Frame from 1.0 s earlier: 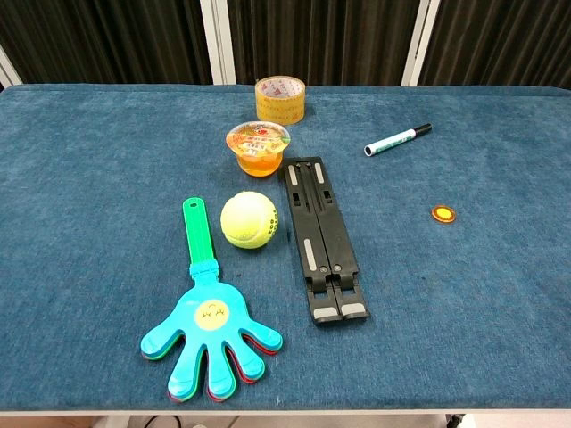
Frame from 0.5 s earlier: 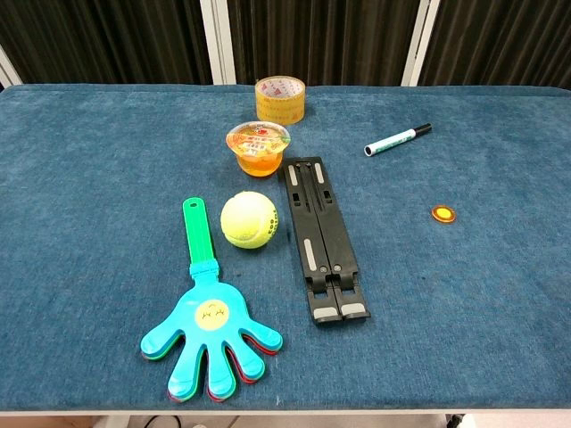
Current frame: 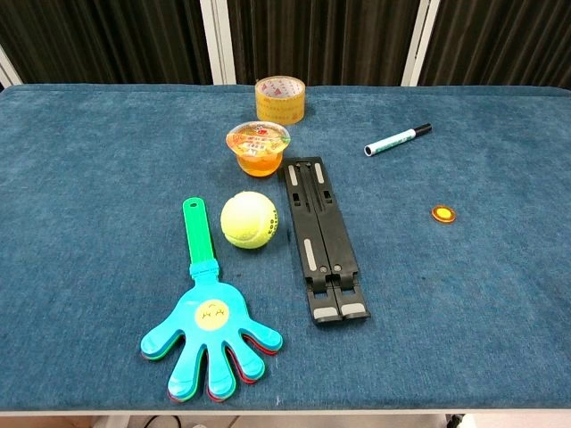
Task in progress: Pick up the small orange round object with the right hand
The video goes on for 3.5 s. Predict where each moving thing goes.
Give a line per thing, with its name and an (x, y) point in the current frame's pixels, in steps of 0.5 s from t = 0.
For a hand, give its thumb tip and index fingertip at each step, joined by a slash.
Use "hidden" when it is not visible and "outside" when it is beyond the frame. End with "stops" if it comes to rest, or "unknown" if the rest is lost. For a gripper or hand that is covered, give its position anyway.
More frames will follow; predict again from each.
small orange round disc: (443, 214) (443, 214) (443, 214) (443, 214) (443, 214) (444, 213) (443, 196) (426, 130)
robot hand: outside (556, 218)/(519, 150) (514, 226)/(481, 169) (474, 229)/(448, 185) (451, 227)/(435, 196) (444, 223)/(436, 202) (440, 205)/(436, 188) (424, 139)/(418, 120)

